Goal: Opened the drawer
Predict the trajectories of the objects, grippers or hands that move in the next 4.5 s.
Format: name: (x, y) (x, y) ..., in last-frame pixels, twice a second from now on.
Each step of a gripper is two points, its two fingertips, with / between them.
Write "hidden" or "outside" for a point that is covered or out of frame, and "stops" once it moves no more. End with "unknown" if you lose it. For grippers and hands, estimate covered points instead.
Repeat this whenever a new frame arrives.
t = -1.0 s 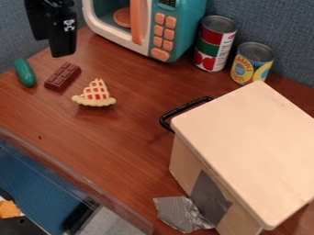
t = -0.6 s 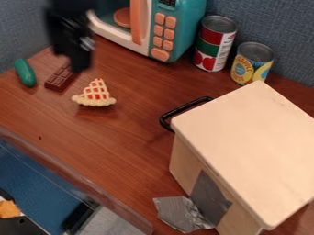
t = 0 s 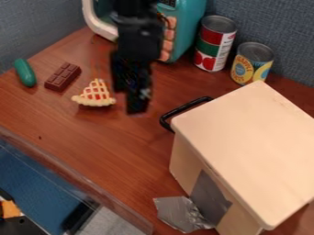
wooden drawer with red front and black handle: (239, 153) (239, 153) (239, 153) (239, 153) (239, 152) (231, 145) (218, 134) (197, 118) (189, 111) (187, 110)
black robot gripper: (137, 112)/(121, 91) (160, 120)/(144, 99) (183, 116)/(166, 98) (199, 126)/(184, 109) (199, 132)/(187, 117) (190, 121)/(179, 108) (177, 105)/(167, 93) (154, 90)/(145, 79) (143, 82)/(133, 71) (135, 76)/(124, 64)

